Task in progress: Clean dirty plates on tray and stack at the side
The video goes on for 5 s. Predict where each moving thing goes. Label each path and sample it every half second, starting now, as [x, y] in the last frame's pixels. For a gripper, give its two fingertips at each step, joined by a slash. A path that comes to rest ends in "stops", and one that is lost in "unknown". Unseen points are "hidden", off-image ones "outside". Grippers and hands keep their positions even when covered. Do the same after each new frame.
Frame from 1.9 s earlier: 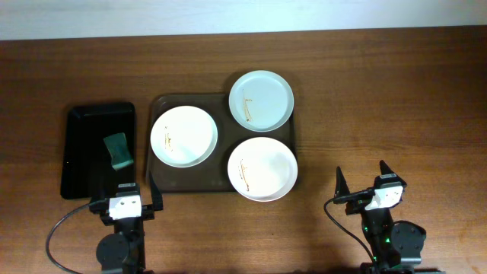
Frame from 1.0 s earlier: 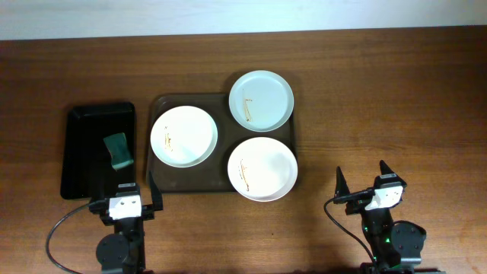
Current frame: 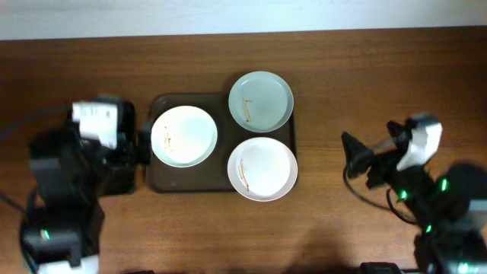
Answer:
green sponge: hidden hidden hidden [122, 153] [126, 155] [113, 145] [112, 147] [115, 150] [115, 148] [113, 145] [131, 121]
robot's left gripper: [99, 114]/[147, 121] [101, 132]/[137, 122] [118, 146]/[133, 139] [114, 153]/[134, 143] [126, 153]/[130, 151] [107, 134]/[107, 134] [105, 147]/[124, 142] [99, 149]/[127, 141] [114, 156]/[130, 151] [117, 149]/[117, 149] [141, 130]/[141, 130]
robot's right gripper: [344, 133]/[386, 122] [222, 102]/[246, 96] [214, 131]/[243, 120] [217, 135]/[246, 124] [217, 135]/[246, 124] [216, 133]/[245, 122] [216, 133]/[245, 122] [216, 134]/[245, 123] [217, 134]/[245, 123] [216, 134]/[245, 123] [213, 127]/[223, 126]

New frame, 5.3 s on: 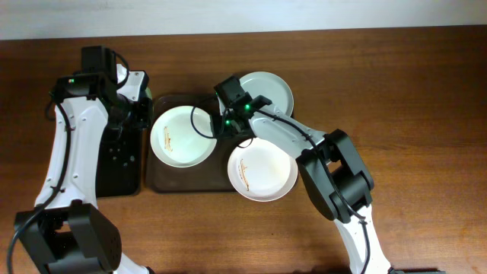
green sponge: [142, 107] [168, 135] [172, 152] [172, 159] [166, 154] [165, 150] [165, 150] [174, 156] [182, 154] [180, 153] [162, 132]
white plate: [183, 136] [186, 141] [185, 143] [183, 146] [182, 147] [182, 146] [182, 146] stops
robot's left gripper: [149, 121]/[149, 121] [176, 160]/[176, 160] [185, 145]/[185, 145] [165, 169]/[171, 167] [157, 150]/[171, 145] [164, 154]/[164, 154] [175, 143]/[175, 143] [163, 134]/[163, 134] [172, 154]/[172, 154] [185, 150]/[185, 150] [165, 142]/[165, 142]

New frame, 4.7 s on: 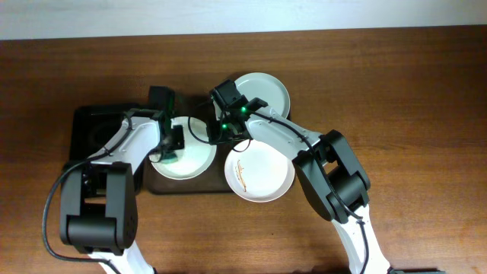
green sponge: [169, 151] [157, 120] [141, 121] [138, 123] [138, 123] [138, 123] [138, 123] [138, 123] [140, 125] [141, 120] [151, 117]
white plate: [183, 148] [186, 148] [203, 136] [209, 114] [214, 98] [215, 97] [212, 106] [223, 109] [312, 84] [382, 114] [391, 127]
robot's left gripper: [171, 148]/[171, 148] [158, 114]/[158, 114] [137, 113]/[137, 113] [138, 115]/[138, 115] [138, 115]/[138, 115] [138, 115]/[138, 115] [138, 115]/[138, 115] [139, 115]/[139, 115] [140, 120]/[140, 120] [141, 110]/[141, 110] [154, 106]/[154, 106]
robot's right gripper: [212, 138]/[213, 138] [214, 139]/[214, 139] [238, 115]/[239, 115] [239, 110]/[240, 110] [235, 99]/[235, 99] [235, 99]/[236, 99] [231, 106]/[232, 106] [249, 101]/[249, 101] [328, 86]/[328, 86] [426, 141]/[426, 141] [396, 133]/[410, 146]

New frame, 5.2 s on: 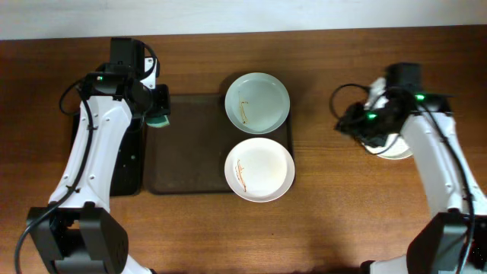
green sponge: [157, 116] [157, 116] [157, 116] [157, 117] [157, 118] [159, 120] [161, 125] [167, 133] [179, 148] [179, 164] [182, 149]
pale pink plate: [259, 170] [259, 169] [253, 169] [229, 168] [205, 167] [196, 162] [197, 154] [197, 150] [193, 154] [193, 155] [192, 148]
robot's left gripper: [160, 106]/[160, 106] [159, 106]/[159, 106] [160, 107]/[160, 107] [160, 108]/[160, 108] [160, 108]/[160, 108] [160, 108]/[160, 108] [161, 109]/[161, 109] [172, 129]/[172, 129] [183, 141]/[183, 141] [178, 158]/[178, 158] [203, 157]/[203, 157]
robot's right gripper: [337, 127]/[353, 135] [289, 166]/[300, 168] [288, 175]/[288, 175] [230, 163]/[235, 163] [226, 164]/[237, 162] [226, 161]/[226, 161] [226, 145]/[241, 146] [229, 144]/[230, 144] [225, 147]/[225, 147] stops

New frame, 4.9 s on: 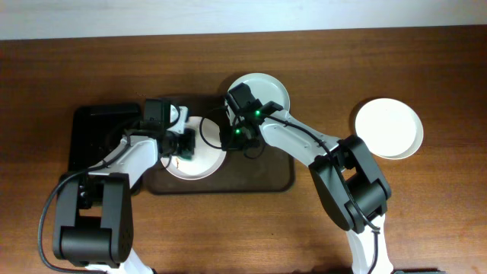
green sponge: [185, 148] [172, 152] [185, 144] [171, 150] [176, 157] [189, 160] [172, 130] stops
pale pink plate: [193, 148] [189, 147] [191, 143] [190, 152] [191, 156] [192, 159] [193, 155] [209, 148] [253, 119] [247, 117] [246, 129]
robot's left gripper: [191, 145]/[191, 145] [164, 149]/[164, 149] [205, 147]/[205, 147] [168, 149]/[168, 149] [187, 138]/[187, 138] [195, 157]/[195, 157] [174, 126]/[174, 126] stops
robot's right gripper: [225, 145]/[225, 145] [223, 146]/[223, 146] [225, 145]/[225, 145] [224, 146]/[224, 146] [224, 147]/[224, 147] [224, 147]/[224, 147] [216, 154]/[227, 153] [241, 140]/[242, 140] [301, 108]/[301, 108] [271, 112]/[271, 112] [265, 121]/[265, 121]

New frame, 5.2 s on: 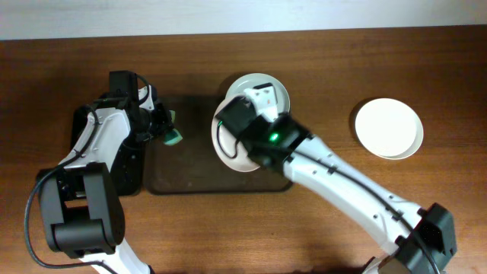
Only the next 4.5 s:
green sponge: [172, 130] [171, 130] [171, 130] [171, 130] [171, 130] [171, 131] [170, 132] [170, 133] [175, 133] [197, 134]
pale pink plate: [245, 133] [307, 95] [357, 106] [389, 126] stops
pale blue plate: [257, 104] [257, 104] [257, 104] [257, 104] [256, 104] [252, 108] [242, 126] [240, 137] [231, 137] [213, 142]
robot's left gripper: [172, 127]/[172, 127] [171, 127]/[171, 127] [171, 127]/[171, 127] [171, 127]/[171, 127] [171, 127]/[171, 127] [171, 127]/[171, 127] [171, 129]/[171, 129] [171, 129]/[171, 129] [169, 129]/[169, 129] [204, 124]/[204, 124]
robot's right gripper: [274, 124]/[274, 124] [343, 101]/[343, 101] [425, 124]/[425, 124] [407, 133]/[414, 138] [291, 94]/[307, 97] [279, 112]/[289, 114] [273, 139]/[274, 139] [260, 126]/[277, 123] [266, 133]/[266, 133] [245, 144]/[245, 144]

